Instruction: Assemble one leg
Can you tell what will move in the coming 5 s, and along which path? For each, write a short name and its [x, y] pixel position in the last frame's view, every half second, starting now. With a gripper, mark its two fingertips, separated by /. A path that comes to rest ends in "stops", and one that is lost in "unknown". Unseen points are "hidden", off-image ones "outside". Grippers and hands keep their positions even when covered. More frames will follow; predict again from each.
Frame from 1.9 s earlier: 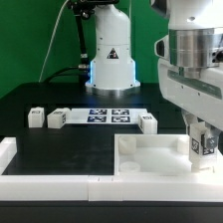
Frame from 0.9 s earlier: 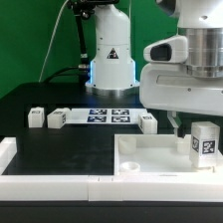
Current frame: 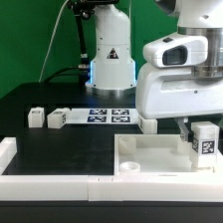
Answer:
gripper: [191, 141]/[217, 138] [194, 140]/[214, 140] [196, 139]/[212, 144] [199, 137]/[211, 144] [189, 134]/outside [185, 138]/outside [185, 142]/outside [195, 140]/[214, 140] [195, 139]/[214, 143] [199, 137]/[215, 145] [192, 134]/outside

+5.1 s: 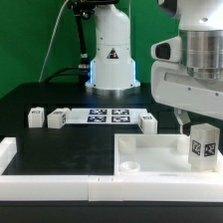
gripper: [192, 135]/outside [181, 140]/outside [178, 144]/[218, 139] [189, 142]/[208, 141] [192, 141]/[209, 146] [200, 139]/[212, 147] [196, 135]/[221, 150] [190, 138]/outside [184, 142]/outside [194, 143]/[214, 142] [193, 141]/[212, 144]

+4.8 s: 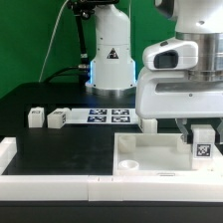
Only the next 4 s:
white table leg with tags: [203, 149] [202, 149] [203, 149] [202, 150] [203, 150] [203, 150] [203, 150] [202, 150] [186, 148]
white square tabletop: [169, 156] [169, 156] [169, 156] [168, 157] [168, 157] [168, 157] [168, 157] [168, 157] [153, 154]
gripper: [193, 142]/[213, 143] [195, 140]/[212, 145] [198, 139]/[209, 146] [193, 135]/[216, 151] [187, 138]/outside [182, 142]/outside [182, 145]/[220, 141] [192, 142]/[212, 143] [179, 140]/[197, 145]

